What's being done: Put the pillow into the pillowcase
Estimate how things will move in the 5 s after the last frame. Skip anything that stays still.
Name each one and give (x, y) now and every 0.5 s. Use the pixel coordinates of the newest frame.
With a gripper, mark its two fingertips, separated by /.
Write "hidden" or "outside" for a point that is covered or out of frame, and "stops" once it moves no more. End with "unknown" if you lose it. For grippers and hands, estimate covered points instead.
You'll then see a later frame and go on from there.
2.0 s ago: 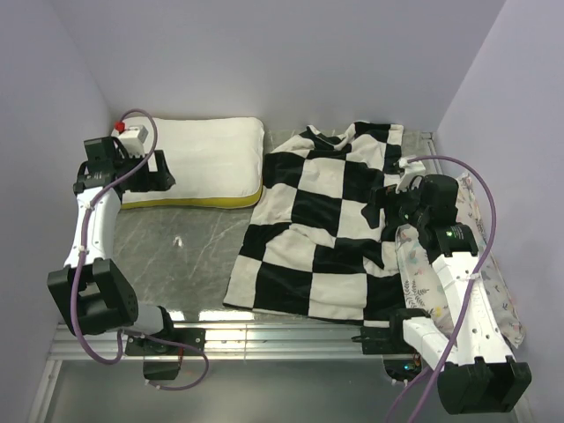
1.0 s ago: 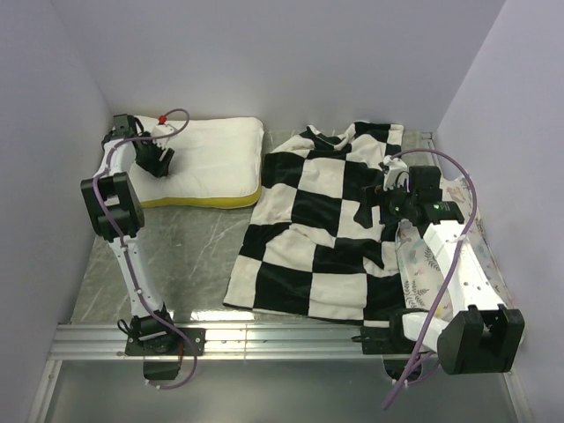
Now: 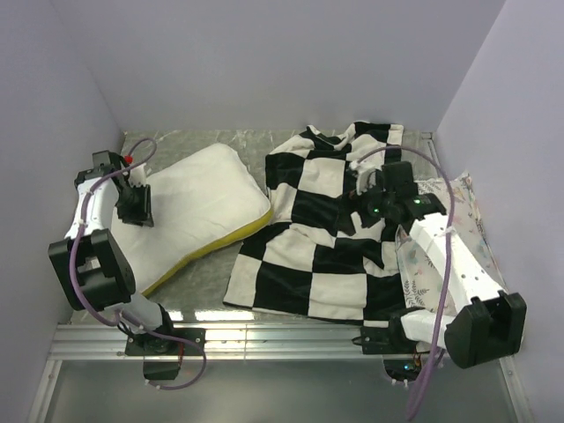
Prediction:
white pillow with yellow edge: (178, 220) (178, 223) (175, 222) (160, 215) (159, 209) (159, 214) (159, 218) (159, 219) (160, 221) (170, 231) (213, 257)
black and white checkered pillowcase: (323, 227) (323, 227) (323, 227) (313, 222) (294, 211) (294, 211) (294, 215) (294, 215) (295, 215) (298, 213) (304, 211)
robot's left gripper: (146, 224)/(153, 224) (171, 188)/(191, 203) (192, 209)/(195, 212) (164, 187)/(164, 187) (157, 187)/(157, 187) (158, 192)/(158, 192) (158, 197)/(158, 197) (159, 197)/(159, 197) (160, 200)/(160, 200) (173, 217)/(173, 217) (218, 259)/(218, 259)
robot's right gripper: (335, 226)/(356, 213) (321, 253)/(336, 238) (314, 266)/(325, 255) (272, 245)/(281, 240) (272, 231)/(287, 223) (312, 240)/(322, 231) (316, 235)/(329, 223) (284, 227)/(297, 216) (296, 218)/(296, 218) (301, 183)/(301, 183) (297, 180)/(297, 180)

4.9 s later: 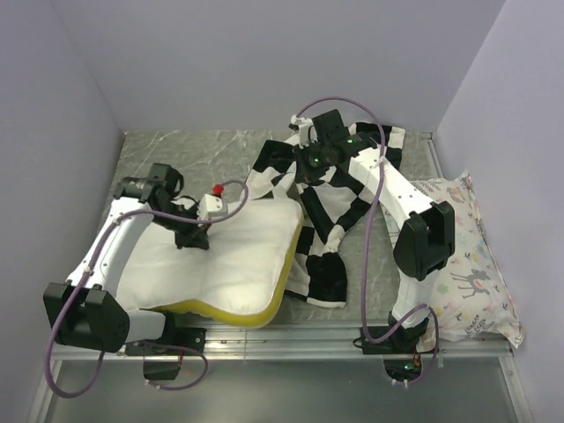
white pillow with yellow edge: (211, 262) (216, 246) (215, 232) (217, 226) (219, 225) (217, 222) (212, 215) (210, 211) (209, 210) (212, 208) (222, 211)
black and white checkered pillowcase: (304, 211) (304, 211) (312, 205) (315, 201) (315, 199) (315, 198) (315, 194) (315, 193) (315, 193) (315, 189) (315, 188)
robot's left gripper: (209, 246)/(209, 246) (225, 240)/(225, 240) (225, 215)/(225, 215) (231, 203)/(238, 204) (267, 208)/(275, 236) (281, 238)/(283, 253) (269, 221)/(269, 221) (266, 220)/(266, 220) (265, 220)/(266, 220) (267, 216)/(267, 216) (292, 207)/(292, 207)
robot's right gripper: (297, 181)/(297, 181) (298, 186)/(298, 186) (289, 185)/(289, 185) (288, 193)/(297, 191) (323, 220)/(336, 218) (329, 218)/(350, 218) (318, 218)/(336, 218) (298, 213)/(315, 209) (297, 220)/(314, 214) (308, 217)/(308, 217) (301, 218)/(301, 218)

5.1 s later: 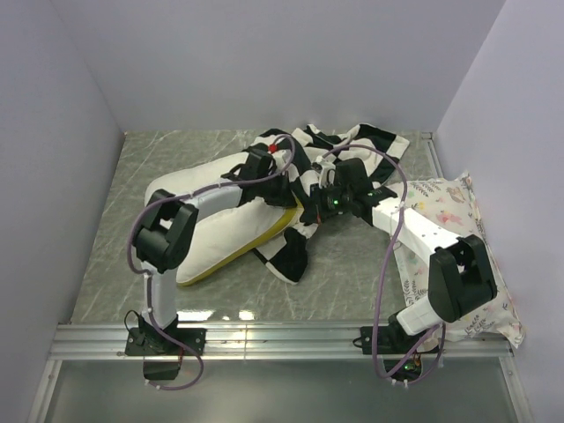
white pillow with yellow edge: (225, 212) (226, 214) (228, 217) (229, 219) (240, 208) (245, 216) (244, 232) (244, 233) (244, 233) (244, 233) (249, 232)
black and white checkered pillowcase: (316, 189) (316, 189) (316, 190) (316, 191) (316, 186) (316, 194) (314, 209) stops
robot's left gripper: (295, 204)/(295, 204) (300, 194)/(300, 194) (271, 195)/(289, 200) (247, 226)/(261, 248) (268, 219)/(268, 219) (273, 213)/(273, 213) (246, 241)/(253, 257) (205, 184)/(222, 197) (192, 187)/(211, 197) (192, 195)/(210, 205) (215, 195)/(215, 195)
robot's right gripper: (300, 220)/(300, 220) (290, 220)/(290, 220) (295, 218)/(295, 218) (298, 224)/(298, 224) (285, 221)/(285, 221) (267, 214)/(267, 214) (265, 245)/(273, 243) (272, 153)/(289, 148) (245, 174)/(261, 165) (252, 164)/(260, 160) (244, 168)/(244, 168)

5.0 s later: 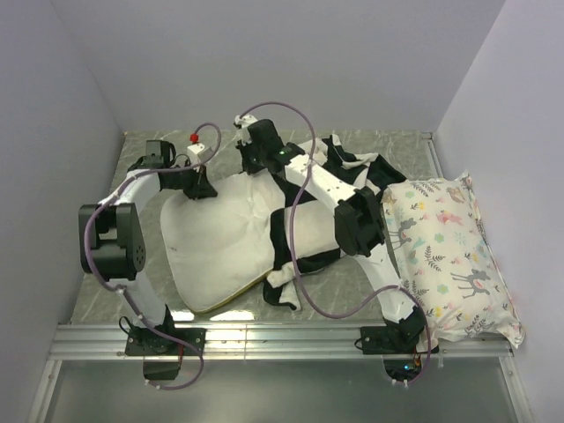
white pillow with yellow edge: (249, 232) (260, 233) (254, 233) (252, 232) (257, 223) (265, 205) (268, 194) (272, 186) (283, 185) (283, 191) (283, 196)
black and white checkered pillowcase: (316, 210) (311, 211) (307, 211) (306, 210) (303, 201) (300, 182) (302, 174) (310, 172) (308, 193) (308, 191) (301, 196)
robot's left gripper: (218, 193)/(218, 193) (239, 185)/(239, 185) (207, 185)/(214, 184) (207, 202)/(224, 226) (238, 260)/(246, 289) (262, 260)/(263, 261) (266, 241)/(267, 241) (273, 216)/(273, 216) (295, 212)/(295, 212) (256, 207)/(270, 219) (173, 210)/(191, 208)
robot's right gripper: (242, 167)/(242, 167) (216, 166)/(216, 166) (202, 177)/(218, 171) (290, 207)/(306, 201) (294, 195)/(308, 193) (310, 194)/(329, 192) (312, 242)/(334, 234) (303, 246)/(303, 246) (297, 274)/(297, 274) (314, 264)/(314, 264) (295, 232)/(310, 213)

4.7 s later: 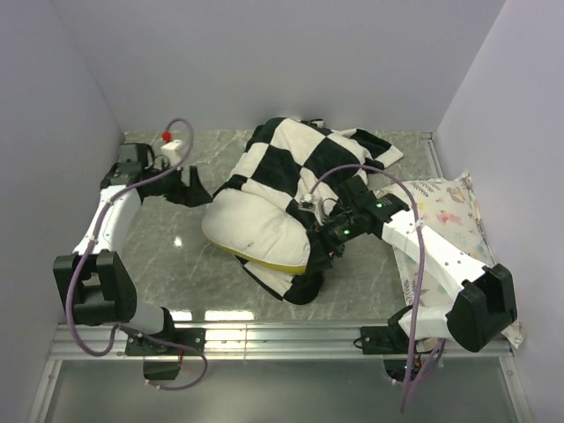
white pillow with yellow edge: (282, 196) (284, 196) (286, 196) (296, 196) (302, 196) (304, 197) (303, 195) (294, 182) (288, 188) (282, 193) (279, 194)
black and white checkered pillowcase: (301, 196) (301, 196) (301, 196) (303, 201) (306, 202) (307, 201) (303, 200) (289, 193) (285, 196) (282, 200) (280, 201)
robot's left gripper: (195, 194)/(214, 199) (166, 212)/(184, 207) (151, 212)/(169, 205) (171, 213)/(189, 213) (224, 204)/(235, 212) (248, 196)/(248, 197) (231, 228)/(231, 229) (226, 229)/(226, 229) (225, 228)/(225, 228) (220, 221)/(220, 221) (215, 217)/(216, 218)
robot's right gripper: (306, 270)/(312, 258) (251, 215)/(269, 191) (216, 242)/(230, 217) (243, 221)/(243, 221) (264, 204)/(265, 204) (265, 210)/(266, 209) (271, 221)/(271, 221) (281, 182)/(281, 181) (283, 227)/(298, 213) (359, 252)/(378, 246) (351, 262)/(367, 258)

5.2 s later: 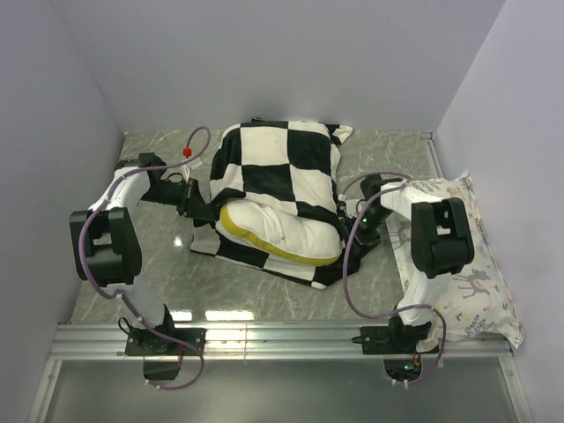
white pillow with yellow edge: (279, 194) (286, 170) (283, 134) (288, 127) (287, 134) hidden hidden hidden hidden hidden hidden
black and white checkered pillowcase: (281, 201) (283, 176) (280, 163) (287, 156) (289, 134) (273, 136) (291, 150) (312, 96) (289, 185) (264, 209) (263, 210)
robot's left gripper: (216, 217)/(216, 217) (215, 205)/(216, 205) (166, 64)/(167, 64) (169, 60)/(169, 60) (160, 41)/(160, 42) (104, 26)/(105, 26) (168, 42)/(168, 42) (204, 27)/(205, 27) (201, 150)/(202, 150) (162, 178)/(175, 178) (158, 234)/(179, 236)
robot's right gripper: (347, 260)/(358, 257) (355, 226)/(355, 226) (430, 99)/(430, 99) (436, 80)/(436, 80) (446, 55)/(446, 55) (469, 55)/(469, 55) (434, 63)/(434, 63) (434, 25)/(434, 25) (340, 214)/(340, 214) (299, 236)/(308, 228) (280, 209)/(295, 201)

